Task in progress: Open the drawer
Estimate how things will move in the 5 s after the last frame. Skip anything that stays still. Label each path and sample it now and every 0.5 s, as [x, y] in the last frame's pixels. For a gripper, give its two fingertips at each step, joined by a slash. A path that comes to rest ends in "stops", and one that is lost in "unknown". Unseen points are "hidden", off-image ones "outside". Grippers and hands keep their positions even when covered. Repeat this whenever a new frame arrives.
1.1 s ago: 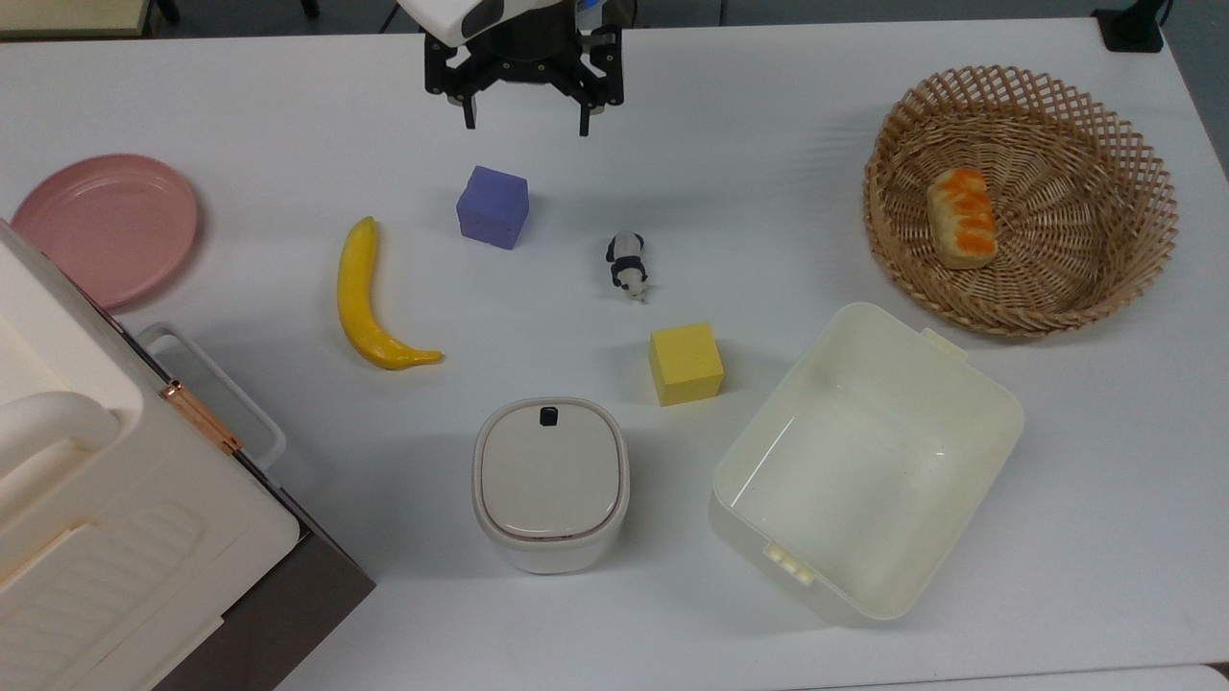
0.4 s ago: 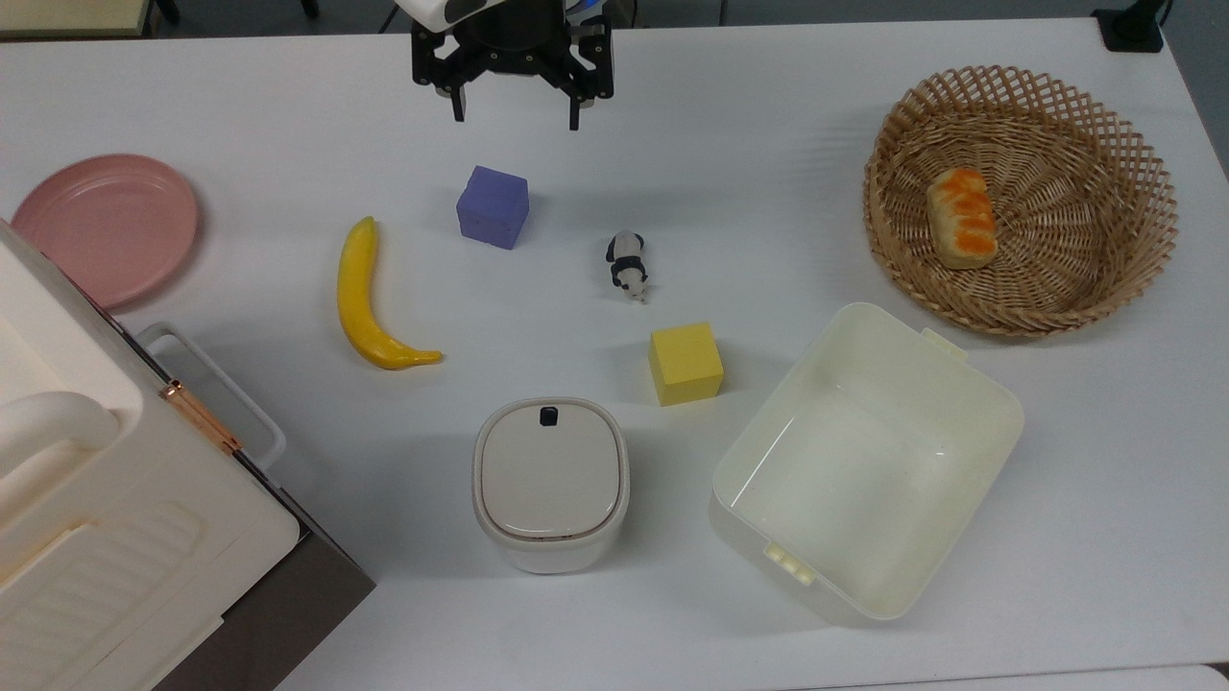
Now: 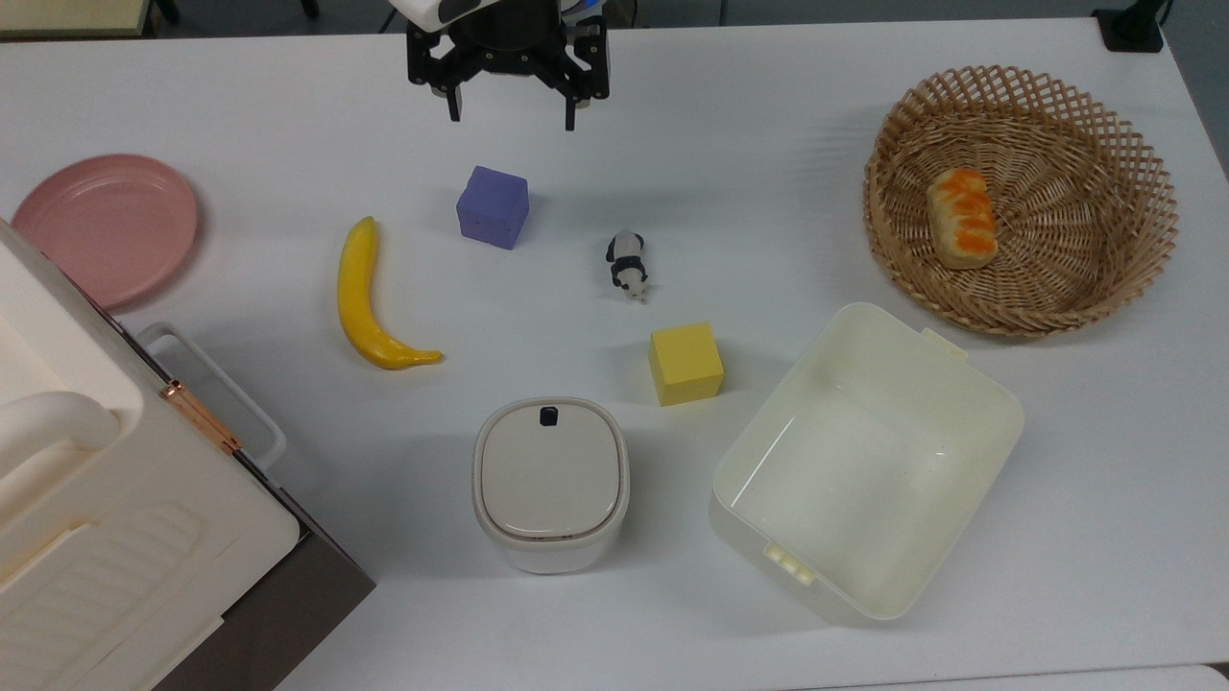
gripper: [462, 115]/[565, 123] [461, 116]/[564, 123] [461, 116]/[564, 124] [461, 115]/[564, 123] [461, 114]/[564, 122] [466, 115]/[568, 123] [468, 116]/[569, 123] [469, 120]/[568, 127] [386, 170]/[483, 155] [280, 263]/[374, 240] [221, 368]/[304, 352]

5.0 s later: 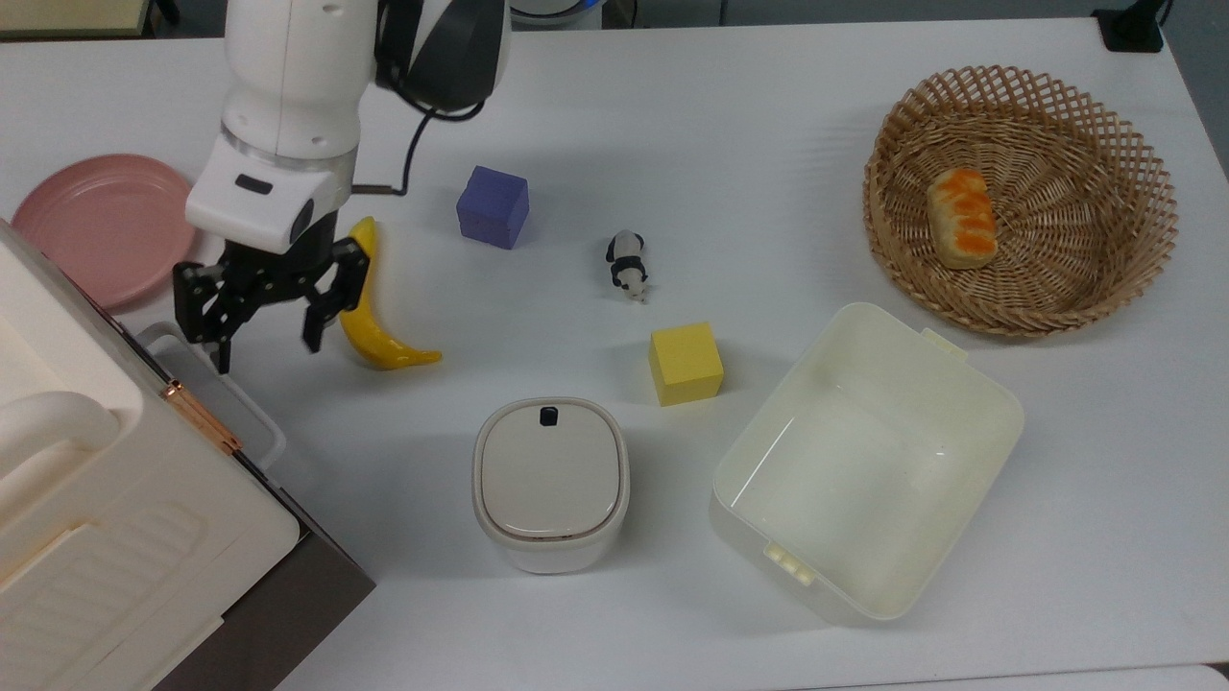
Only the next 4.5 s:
wooden drawer with white handle: [123, 461] [123, 461] [123, 461] [128, 458] [144, 444] [163, 428] [190, 405] [223, 380] stops
gripper: [221, 367]/[305, 351] [205, 395]/[258, 384] [208, 401]/[241, 393] [214, 396]/[240, 390] [221, 366]/[242, 361] [241, 344]/[260, 339] [268, 321]/[286, 317] [306, 269]/[324, 264] [400, 234]/[421, 227] [477, 170]/[530, 165]

